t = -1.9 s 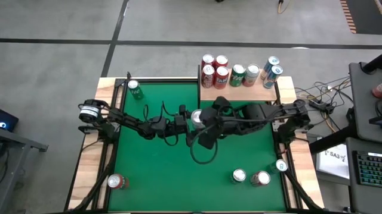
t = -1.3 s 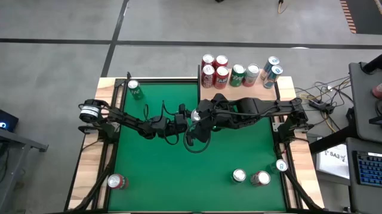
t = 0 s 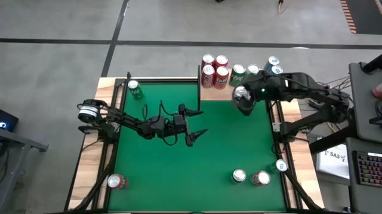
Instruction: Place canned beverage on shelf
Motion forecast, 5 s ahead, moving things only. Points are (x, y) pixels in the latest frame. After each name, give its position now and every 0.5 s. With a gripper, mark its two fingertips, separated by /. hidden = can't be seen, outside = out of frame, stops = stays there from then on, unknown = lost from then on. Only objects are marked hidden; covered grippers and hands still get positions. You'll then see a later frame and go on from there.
silver soda can: (240, 97) (249, 90) stops
robot's left gripper: (203, 113)/(207, 129) (200, 113)/(203, 131) (182, 109)/(184, 128) (164, 104)/(165, 122) stops
robot's right gripper: (235, 98)/(241, 88) (244, 89)/(252, 82) (245, 87)/(253, 80) (246, 85)/(255, 80) (246, 86)/(256, 80) (245, 84)/(257, 77) (242, 82)/(251, 76) (247, 93)/(249, 92) (253, 90)/(253, 89) (258, 85)/(258, 85) (253, 76)/(253, 76)

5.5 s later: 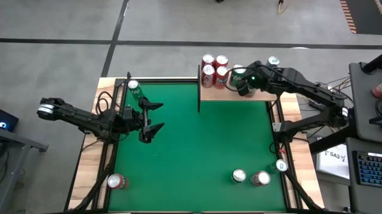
robot's left gripper: (163, 105)/(165, 123) (163, 105)/(165, 123) (163, 105)/(165, 123) (163, 104)/(165, 123) (171, 109)/(172, 127) (178, 129)/(183, 145) (152, 154)/(157, 170) (128, 171)/(131, 189) (111, 173)/(116, 191) stops
robot's right gripper: (248, 77)/(248, 77) (250, 80)/(250, 80) (250, 83)/(250, 83) (252, 80)/(252, 80) (244, 85)/(244, 85) (230, 106)/(230, 106) (224, 119)/(224, 119) (220, 125)/(220, 124) stops

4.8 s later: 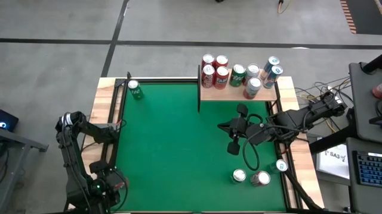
red soda can: (118, 181) (118, 181) (118, 181) hidden (156, 177) (171, 162) (175, 159) (178, 156) (179, 151) (187, 134) (209, 111)
robot's left gripper: (112, 172)/(117, 188) (113, 172)/(118, 188) (115, 172)/(121, 187) (119, 177)/(124, 189) (155, 168)/(156, 182) (170, 154)/(167, 168) (175, 150)/(172, 164) (179, 147)/(176, 160) (182, 144)/(178, 160) (178, 134)/(175, 151) (175, 128)/(176, 146)
robot's right gripper: (217, 126)/(217, 126) (217, 126)/(217, 126) (217, 126)/(217, 126) (217, 126)/(217, 126) (208, 138)/(208, 138) (194, 161)/(194, 161) (186, 163)/(184, 151) (180, 163)/(179, 147) (177, 158)/(177, 146) (184, 141)/(187, 128) (204, 110)/(211, 101)

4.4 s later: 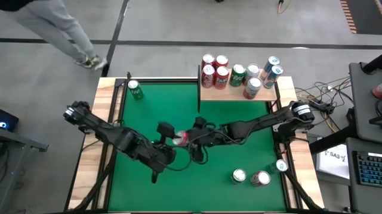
red soda can: (182, 139) (204, 115) (222, 96) (223, 93) (223, 90) stops
robot's left gripper: (180, 137)/(176, 153) (176, 129)/(175, 147) (166, 121)/(170, 138) (158, 117)/(163, 134) stops
robot's right gripper: (182, 146)/(184, 134) (198, 115)/(204, 105) (216, 99)/(225, 94) (217, 93)/(227, 90) (216, 91)/(226, 88) (215, 90)/(226, 88) (216, 88)/(227, 86) (215, 88)/(228, 86) (217, 86)/(229, 83) (216, 84)/(229, 81) (215, 81)/(229, 76)

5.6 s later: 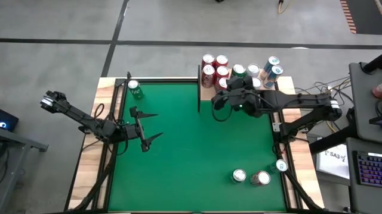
robot's right gripper: (215, 87)/(225, 81) (225, 82)/(225, 82) (222, 80)/(222, 80) (219, 83)/(219, 83) (219, 84)/(219, 84) (218, 86)/(218, 86) (219, 86)/(219, 86) (216, 89)/(216, 89) (224, 92)/(224, 92) (226, 88)/(226, 88) (223, 84)/(223, 84)

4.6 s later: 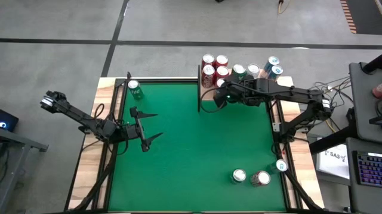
robot's right gripper: (226, 87)/(226, 87) (220, 83)/(220, 83) (215, 84)/(215, 84) (217, 87)/(217, 87) (220, 82)/(220, 81) (218, 84)/(218, 84) (217, 90)/(217, 90) (226, 94)/(226, 94) (226, 93)/(226, 93) (223, 90)/(223, 90) (223, 89)/(223, 89)

